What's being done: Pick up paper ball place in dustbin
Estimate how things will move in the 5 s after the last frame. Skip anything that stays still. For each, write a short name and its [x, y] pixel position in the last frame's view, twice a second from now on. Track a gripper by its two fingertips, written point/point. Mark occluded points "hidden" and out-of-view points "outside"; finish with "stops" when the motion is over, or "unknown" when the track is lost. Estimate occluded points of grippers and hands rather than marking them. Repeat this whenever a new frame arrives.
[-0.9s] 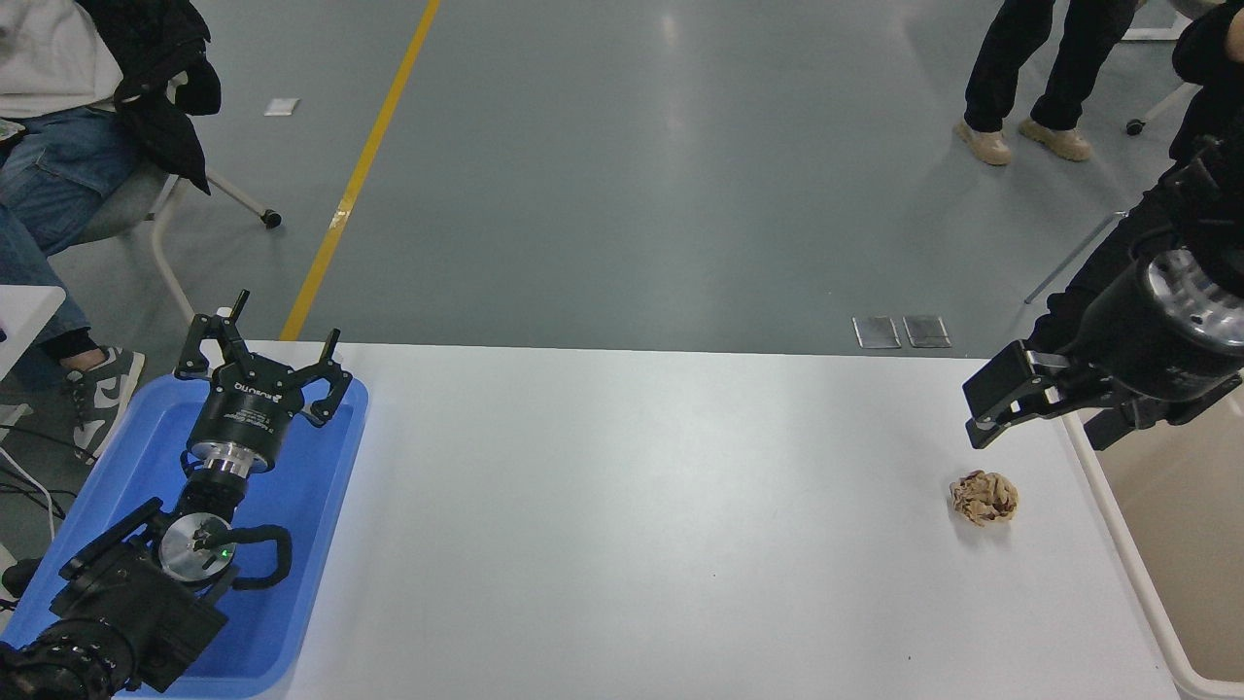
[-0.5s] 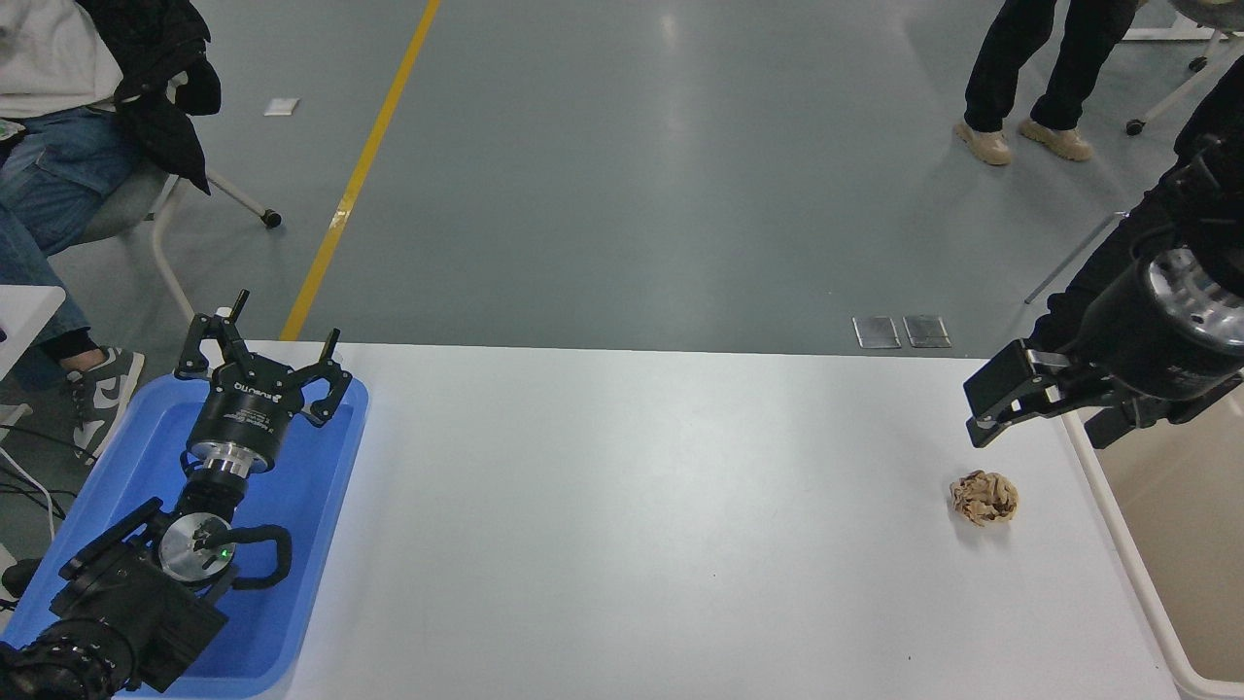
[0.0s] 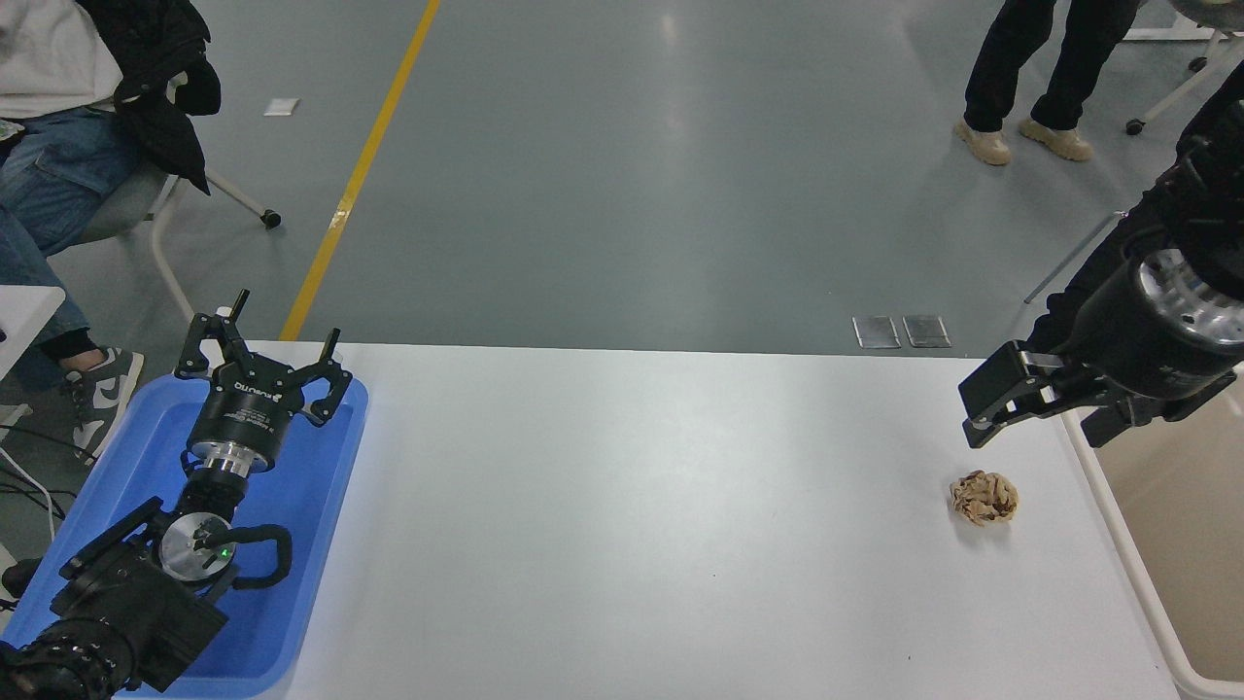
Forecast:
crumpled brown paper ball: [984, 498] [984, 498] [984, 498] [984, 498] [984, 498] [984, 498] [984, 498] [984, 498] [984, 498] [962, 490] [975, 464]
robot's right gripper: [975, 435]/[1085, 435] [969, 429]/[1079, 427] [974, 408]/[1084, 410] [984, 395]/[1094, 399] [982, 410]/[1092, 414] [999, 389]/[1101, 398] [1016, 399]/[1108, 404] [982, 433]/[1063, 447] [969, 467]/[1047, 486] [966, 493]/[966, 493] [985, 475]/[985, 475]

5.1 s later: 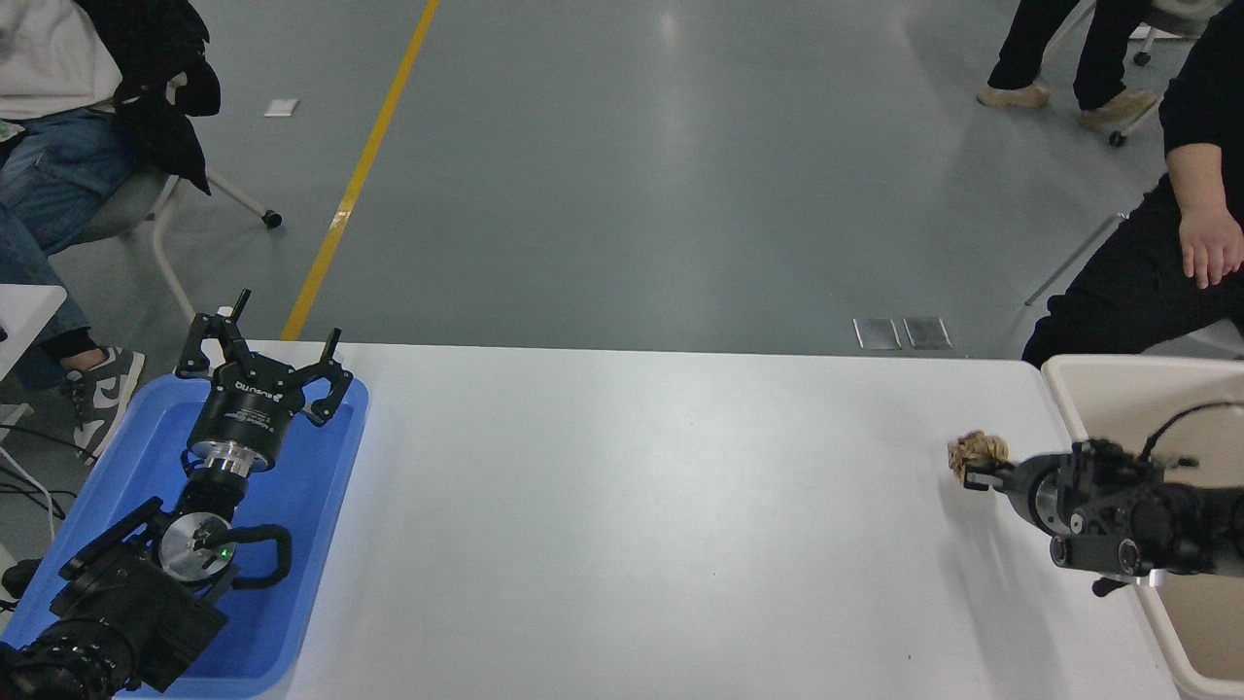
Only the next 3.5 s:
crumpled brown paper ball: [978, 459] [1062, 388] [1151, 284] [1185, 264] [1240, 264] hidden hidden hidden
robot's right gripper: [1002, 465]/[1002, 465] [1100, 379]/[1100, 379] [1186, 282]/[1186, 282] [1210, 269]/[1210, 269] outside outside outside outside

